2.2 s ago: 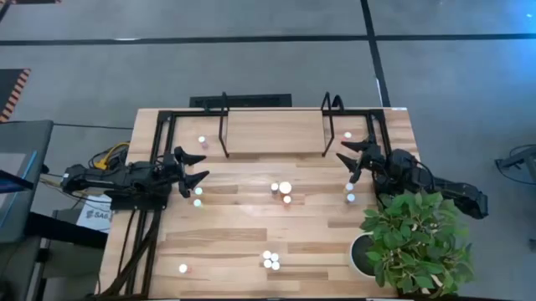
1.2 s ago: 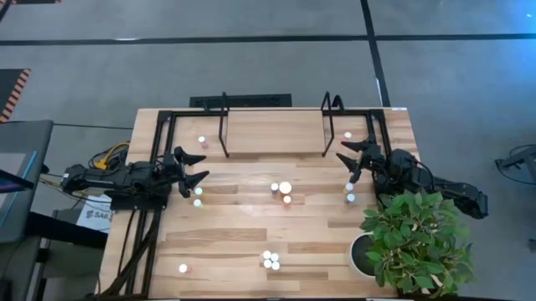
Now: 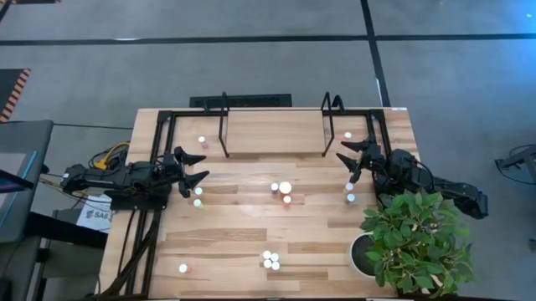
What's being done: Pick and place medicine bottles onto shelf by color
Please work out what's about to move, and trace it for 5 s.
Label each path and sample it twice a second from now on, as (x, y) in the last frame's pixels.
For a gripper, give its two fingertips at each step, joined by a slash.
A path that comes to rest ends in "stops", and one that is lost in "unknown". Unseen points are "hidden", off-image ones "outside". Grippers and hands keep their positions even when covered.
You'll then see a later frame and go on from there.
robot's right gripper: (335, 155)/(340, 143) (335, 155)/(340, 143) (336, 151)/(342, 140) (348, 132)/(356, 124) (353, 114)/(364, 109) (350, 126)/(362, 127) (349, 139)/(358, 149) (345, 141)/(349, 154) (347, 138)/(349, 151) (346, 132)/(348, 147) (344, 132)/(348, 149)

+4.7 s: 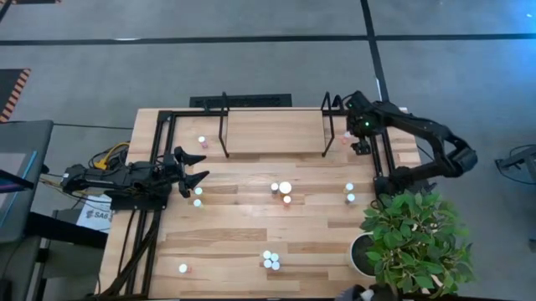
pink bottle with white cap: (346, 138) (346, 138) (346, 138) (346, 138) (346, 138) (343, 144) (341, 151) (333, 153) (318, 150) (303, 146) hidden
robot's right gripper: (345, 130)/(349, 147) (343, 132)/(347, 148) (344, 133)/(347, 145) (345, 134)/(346, 143) (343, 136)/(345, 143) (342, 143)/(345, 148) (344, 155)/(349, 160) (334, 155)/(339, 160) (319, 161)/(325, 164) (301, 146)/(307, 146) (298, 129)/(304, 127)

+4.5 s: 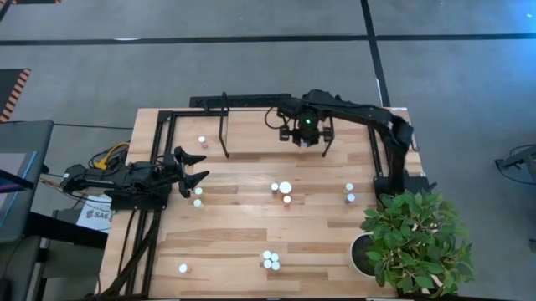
pink bottle with white cap: (303, 146) hidden hidden hidden (306, 116) stops
robot's right gripper: (301, 146)/(307, 146) (298, 129)/(304, 127) (299, 117)/(304, 112) (302, 117)/(306, 112) (304, 118)/(307, 112) (305, 119)/(308, 113) (304, 119)/(307, 112) (303, 119)/(308, 111) (306, 121)/(312, 113) (306, 121)/(313, 114) (303, 125)/(314, 121)

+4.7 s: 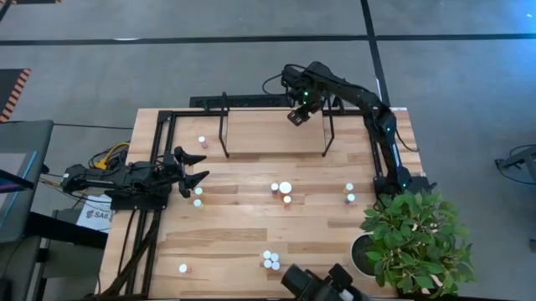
large orange pill bottle: (285, 191) (285, 191) (285, 191) (285, 191) (285, 191) (285, 191) (285, 191) (285, 191) (287, 189) (290, 188) (295, 170)
robot's right gripper: (307, 122)/(314, 115) (297, 133)/(308, 130) (289, 157)/(300, 154) (292, 190)/(304, 186) (283, 195)/(299, 188) (279, 196)/(297, 186) (279, 196)/(295, 187) (280, 194)/(292, 187) (281, 193)/(291, 188) (286, 191)/(296, 187) (291, 170)/(302, 166)

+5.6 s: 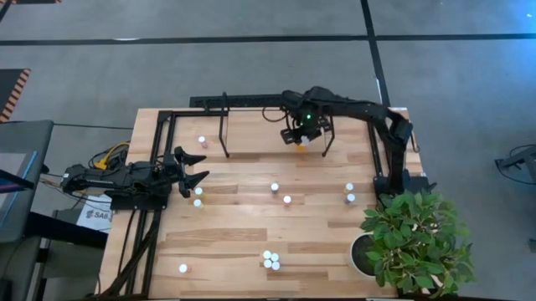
large orange pill bottle: (302, 144) (306, 137) (307, 132) (309, 127) stops
robot's right gripper: (298, 145)/(309, 141) (302, 140)/(311, 134) (306, 137)/(312, 129) (312, 132)/(317, 123) (311, 132)/(316, 123) (311, 135)/(314, 126) (310, 134)/(314, 124) (306, 133)/(311, 121) (307, 128)/(315, 114) (301, 126)/(315, 115) (285, 139)/(301, 134)

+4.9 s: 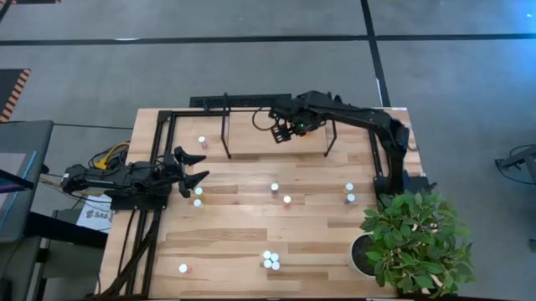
dark bottle with white cap: (275, 189) (275, 189) (275, 189) (275, 189) (275, 189) (276, 187) (280, 178) (285, 160) (290, 140) (292, 126) (293, 118)
robot's right gripper: (287, 136)/(303, 130) (276, 156)/(293, 155) (270, 176)/(286, 176) (268, 192)/(284, 189) (268, 191)/(283, 188) (274, 190)/(279, 190) (278, 180)/(286, 179) (283, 161)/(290, 160) (288, 141)/(294, 140) (288, 129)/(293, 127) (289, 121)/(295, 119)

